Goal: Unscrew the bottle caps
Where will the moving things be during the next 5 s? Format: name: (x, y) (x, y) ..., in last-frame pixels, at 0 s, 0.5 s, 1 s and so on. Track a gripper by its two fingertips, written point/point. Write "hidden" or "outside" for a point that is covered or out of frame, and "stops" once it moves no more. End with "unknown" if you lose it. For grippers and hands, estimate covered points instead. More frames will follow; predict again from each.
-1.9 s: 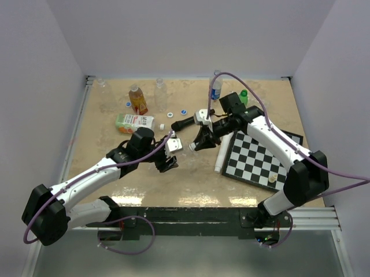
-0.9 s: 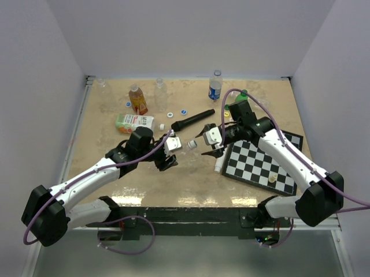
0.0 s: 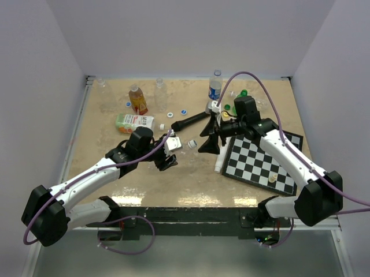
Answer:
robot's right gripper: (198, 150)/(200, 136) (192, 151)/(193, 142) (192, 146)/(193, 143) (196, 149)/(194, 143) (198, 149)/(195, 144) (202, 155)/(194, 139) (205, 156)/(201, 137) (200, 159)/(199, 145) (193, 154)/(194, 144) (191, 146)/(192, 140) (193, 145)/(194, 141)

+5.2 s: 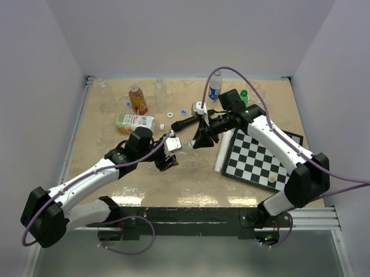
clear plastic bottle: (169, 155) (169, 155) (169, 155) (169, 155) (165, 151) (159, 145) (140, 135) (133, 130) stops
blue and white bottle cap: (193, 144) (198, 147) (199, 147) (200, 147) (198, 137) (196, 136) hidden hidden hidden hidden (152, 151)
robot's left gripper: (174, 151)/(178, 163) (174, 151)/(178, 163) (174, 151)/(178, 163) (173, 151)/(177, 163) (169, 143)/(174, 156) (161, 136)/(169, 148) (140, 123)/(152, 133) (131, 121)/(145, 129) stops
robot's right gripper: (194, 146)/(194, 141) (201, 152)/(197, 147) (201, 150)/(197, 145) (201, 150)/(197, 145) (197, 140)/(196, 133) (194, 140)/(194, 133) (179, 145)/(179, 140) (164, 145)/(165, 140) (159, 144)/(161, 138) (151, 151)/(152, 146) (152, 154)/(154, 145)

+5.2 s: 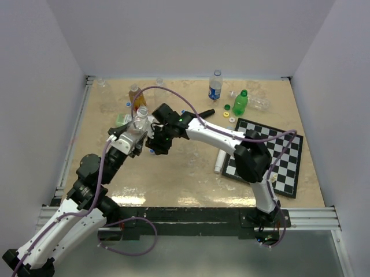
clear plastic bottle: (136, 130) (147, 131) (161, 133) (163, 132) (163, 133) (164, 137) (163, 138) (159, 139) (149, 141) (129, 141) (117, 140)
robot's left gripper: (133, 121)/(146, 130) (148, 125)/(159, 134) (164, 124)/(172, 132) (166, 122)/(173, 130) (166, 122)/(174, 130) (150, 110)/(167, 121) (154, 113)/(167, 121) (157, 116)/(163, 120) (147, 119)/(153, 124) (130, 128)/(138, 130) (116, 122)/(124, 123)
robot's right gripper: (157, 153)/(158, 144) (177, 144)/(175, 129) (173, 157)/(167, 141) (165, 160)/(159, 145) (163, 153)/(160, 146) (164, 156)/(162, 150) (165, 158)/(164, 151) (165, 158)/(163, 151) (167, 162)/(162, 144) (176, 151)/(174, 133) (176, 151)/(173, 133)

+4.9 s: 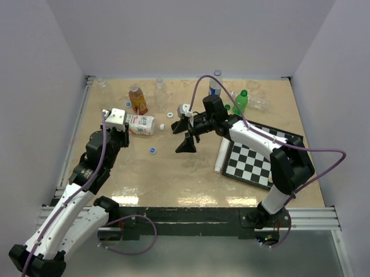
clear plastic bottle: (119, 140) (111, 138) (106, 137) stops
robot's left gripper: (119, 124)/(128, 126) (98, 117)/(106, 117) (94, 116)/(102, 116) (92, 117)/(103, 115) (85, 120)/(105, 116) (82, 101)/(107, 99) (97, 104)/(120, 105) (106, 104)/(127, 107) (110, 105)/(131, 110) (112, 107)/(132, 113) (113, 108)/(133, 114)
robot's right gripper: (176, 151)/(173, 133) (176, 151)/(173, 134) (177, 153)/(174, 135) (177, 153)/(174, 135) (178, 153)/(174, 135) (182, 150)/(179, 131) (182, 140)/(183, 121) (173, 140)/(175, 123) (162, 129)/(168, 117) (158, 131)/(165, 121) (157, 132)/(162, 124)

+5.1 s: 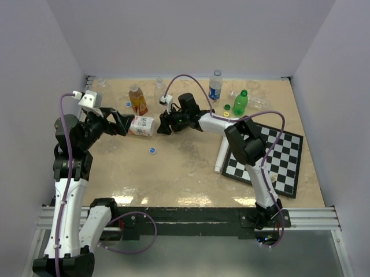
bottle with white, green and orange label: (137, 125) (137, 125) (138, 126) (152, 132) (170, 141) (178, 152) (185, 163) (182, 165) (178, 165) (173, 158) (170, 149)
black microphone: (193, 120) (193, 121) (195, 123) hidden hidden hidden (212, 138) stops
robot's left gripper: (113, 109)/(133, 115) (113, 109)/(133, 115) (114, 111)/(134, 118) (123, 113)/(141, 123) (147, 120)/(158, 135) (175, 147)/(177, 162) (180, 154)/(184, 169) (185, 161)/(184, 174) (183, 159)/(183, 173) (171, 150)/(176, 167) (169, 141)/(175, 158)
robot's right gripper: (157, 132)/(162, 125) (158, 133)/(162, 126) (159, 133)/(161, 129) (167, 125)/(169, 120) (203, 139)/(202, 132) (212, 151)/(209, 144) (210, 153)/(206, 147) (207, 155)/(203, 148) (205, 153)/(201, 144) (205, 150)/(203, 130) (201, 142)/(202, 126)

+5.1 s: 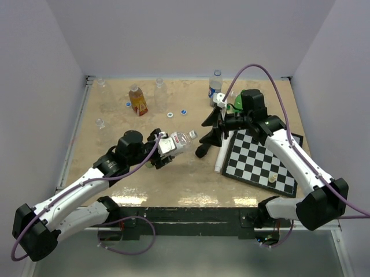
bottle with white, green and orange label: (170, 147) (167, 146) (167, 145) (167, 145) (168, 146) (169, 150) (169, 151) (169, 152) (169, 152) (169, 153) (170, 156)
robot's left gripper: (168, 140)/(174, 156) (164, 140)/(171, 156) (163, 139)/(171, 155) (164, 139)/(172, 155) (164, 140)/(172, 155) (166, 145)/(172, 161) (167, 144)/(173, 160) (167, 145)/(174, 160) (167, 145)/(174, 161) (167, 145)/(173, 161) (168, 149)/(174, 165)
robot's right gripper: (200, 140)/(202, 125) (195, 142)/(197, 130) (195, 144)/(197, 132) (186, 139)/(188, 128) (187, 137)/(188, 133) (192, 145)/(190, 138) (193, 149)/(190, 134) (192, 143)/(194, 133) (190, 140)/(192, 133) (191, 139)/(191, 138) (195, 148)/(193, 144)

